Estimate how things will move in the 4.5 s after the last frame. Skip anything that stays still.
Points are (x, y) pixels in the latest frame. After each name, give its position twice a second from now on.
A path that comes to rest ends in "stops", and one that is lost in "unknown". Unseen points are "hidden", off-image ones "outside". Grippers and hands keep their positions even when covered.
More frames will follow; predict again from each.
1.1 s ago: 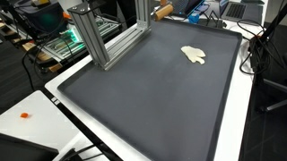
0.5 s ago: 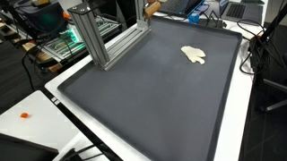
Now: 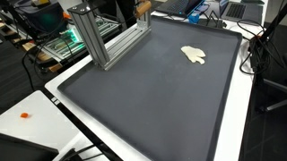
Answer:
wooden roller: (143, 6) (142, 5) (137, 8) (134, 10) stops

